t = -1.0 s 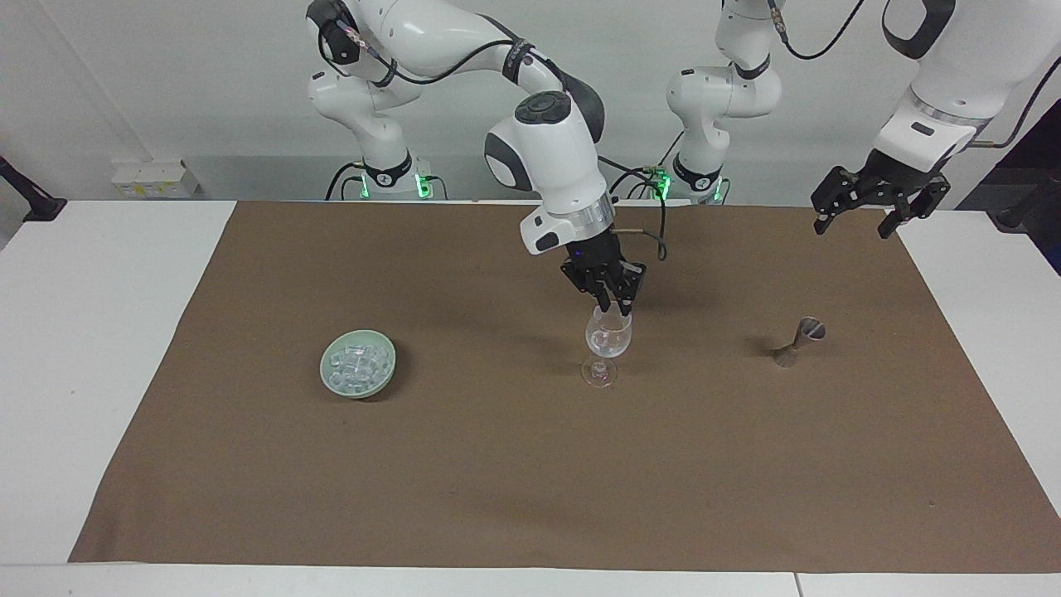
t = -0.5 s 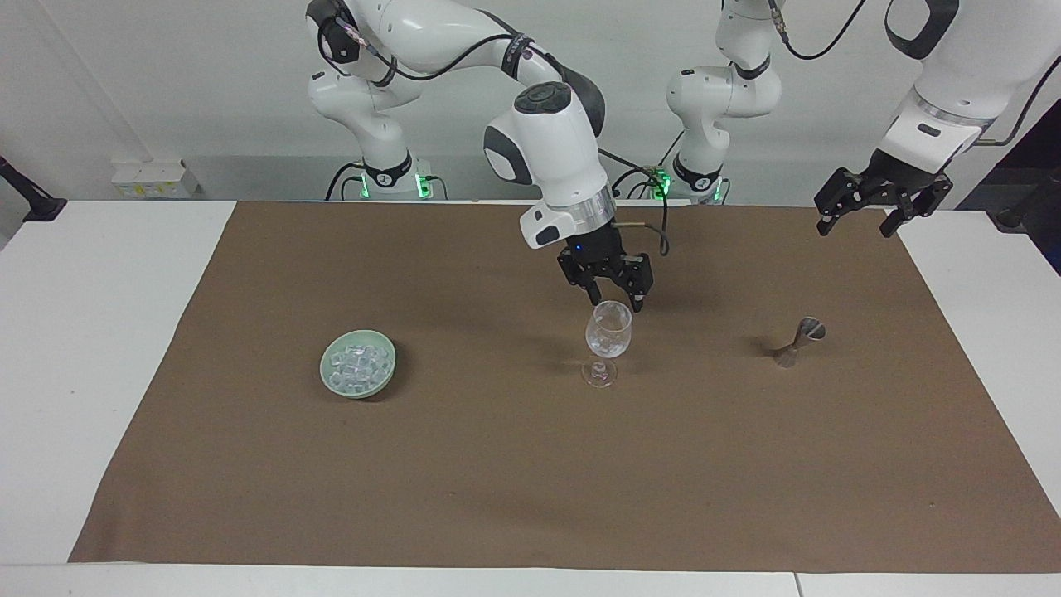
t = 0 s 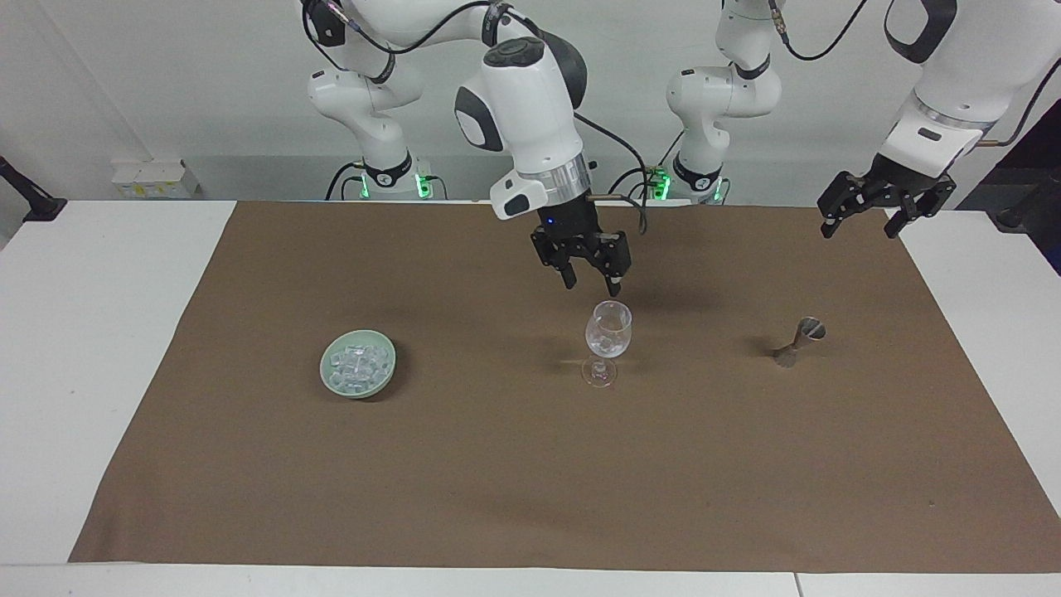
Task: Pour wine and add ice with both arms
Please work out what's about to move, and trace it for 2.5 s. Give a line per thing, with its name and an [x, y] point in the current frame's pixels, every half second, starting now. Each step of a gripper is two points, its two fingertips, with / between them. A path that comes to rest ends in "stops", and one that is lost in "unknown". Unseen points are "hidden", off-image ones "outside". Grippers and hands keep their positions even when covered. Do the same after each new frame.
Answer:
robot's right gripper: [568, 285]/[609, 292] [467, 249]/[516, 259] [383, 224]/[437, 233] [297, 220]/[355, 222] [279, 220]/[339, 221] [275, 224]/[335, 225]

